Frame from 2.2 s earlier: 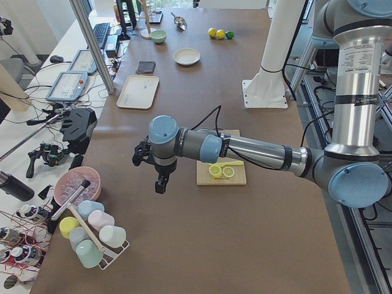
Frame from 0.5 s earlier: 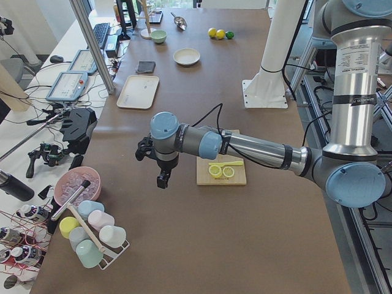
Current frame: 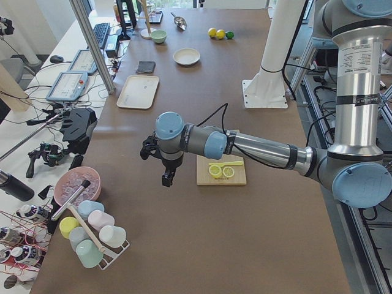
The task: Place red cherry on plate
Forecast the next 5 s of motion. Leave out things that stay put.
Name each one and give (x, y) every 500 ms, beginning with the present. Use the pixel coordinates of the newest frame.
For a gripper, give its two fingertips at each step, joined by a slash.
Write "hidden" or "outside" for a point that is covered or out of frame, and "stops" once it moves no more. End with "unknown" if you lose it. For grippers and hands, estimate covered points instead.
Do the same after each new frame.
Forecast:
round cream plate: (186, 57) (186, 57) (186, 57) (186, 57) (186, 57) (186, 57) (186, 57) (185, 58) (184, 66) (185, 73) (193, 82)
robot's left gripper: (170, 184)/(178, 165) (175, 183)/(183, 164) (175, 181)/(184, 162) (172, 180)/(181, 161) (168, 180)/(177, 162) (167, 179)/(176, 161) (167, 178)/(176, 160) (168, 176)/(176, 158) (175, 160)/(178, 143) (193, 142)/(193, 127) (210, 134)/(212, 121)
robot's right gripper: (203, 9)/(202, 5) (203, 8)/(202, 4) (202, 8)/(201, 4) (195, 20)/(195, 16) (189, 34)/(188, 29) (186, 48)/(185, 43) (186, 53)/(186, 50) (186, 53)/(186, 52) (183, 56)/(183, 56) (189, 68)/(189, 68) (197, 76)/(197, 75)

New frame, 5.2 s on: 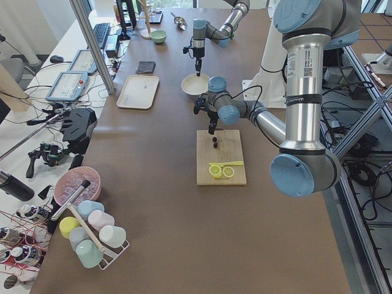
round cream plate: (196, 85) (201, 87) (205, 90) stops
pair of dark red cherries: (215, 142) (215, 142) (215, 142) (215, 142) (215, 142) (215, 141) (214, 127) (212, 113) (210, 101) (209, 94) (209, 93)
robot's left gripper: (212, 134)/(215, 121) (208, 137)/(215, 127) (206, 143)/(213, 132) (207, 144)/(213, 135) (210, 144)/(216, 136) (213, 143)/(217, 137) (214, 139)/(215, 137) (213, 120)/(215, 118) (210, 93)/(211, 91) stops
robot's right gripper: (199, 77)/(199, 77) (204, 80)/(204, 80) (206, 82)/(206, 82) (206, 82)/(206, 82) (205, 82)/(206, 79) (205, 82)/(206, 78) (204, 81)/(205, 77) (198, 64)/(200, 62) (192, 47)/(193, 45) (195, 38)/(195, 35) (196, 36)/(196, 33)

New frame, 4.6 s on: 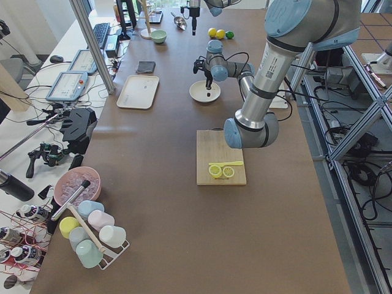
robot's left gripper: (208, 90)/(209, 88) (209, 90)/(209, 88) (208, 90)/(210, 84) (201, 90)/(203, 81) (182, 108)/(188, 99) (165, 155)/(177, 143) (167, 196)/(177, 178) (169, 203)/(177, 183) (166, 196)/(175, 177) (164, 192)/(173, 173) (162, 191)/(172, 173)
robot's right gripper: (195, 37)/(195, 34) (196, 36)/(196, 33) (197, 36)/(197, 33) (197, 33)/(197, 30) (199, 26)/(198, 23) (200, 17)/(198, 13) (198, 14)/(196, 9) (197, 13)/(196, 9) stops

